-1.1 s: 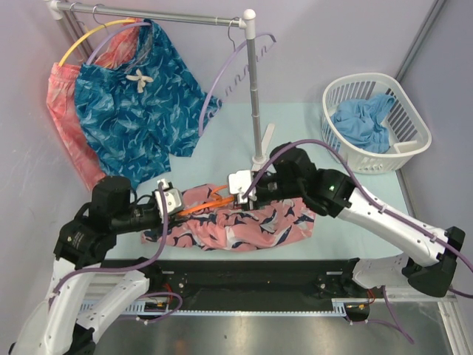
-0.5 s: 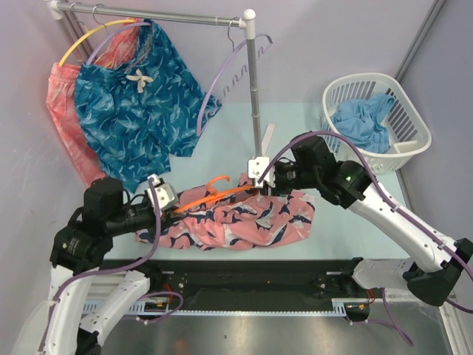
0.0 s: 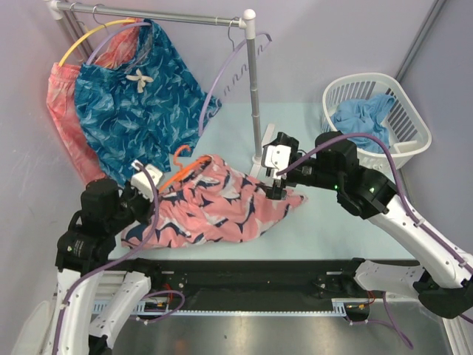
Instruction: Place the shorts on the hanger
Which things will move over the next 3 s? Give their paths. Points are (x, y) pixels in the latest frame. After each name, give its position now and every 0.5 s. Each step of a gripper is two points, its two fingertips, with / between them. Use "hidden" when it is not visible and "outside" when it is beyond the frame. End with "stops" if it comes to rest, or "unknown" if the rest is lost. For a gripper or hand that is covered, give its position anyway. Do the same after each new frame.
pink shorts with navy shark print: (211, 206) (180, 161) (157, 124) (162, 116) (158, 112) (154, 112) (154, 112)
orange hanger: (180, 173) (158, 108) (142, 55) (140, 42) (130, 39) (125, 41) (125, 42)
robot's left gripper: (157, 195)/(160, 197) (125, 130)/(129, 131) (128, 79)/(132, 80) (131, 64)/(135, 65) (114, 63)/(120, 64) (72, 70)/(108, 72) (111, 132)/(143, 142)
robot's right gripper: (256, 182)/(263, 148) (262, 179)/(271, 145) (266, 179)/(277, 145) (269, 179)/(281, 146) (273, 175)/(288, 144) (284, 171)/(303, 142) (307, 176)/(332, 157)

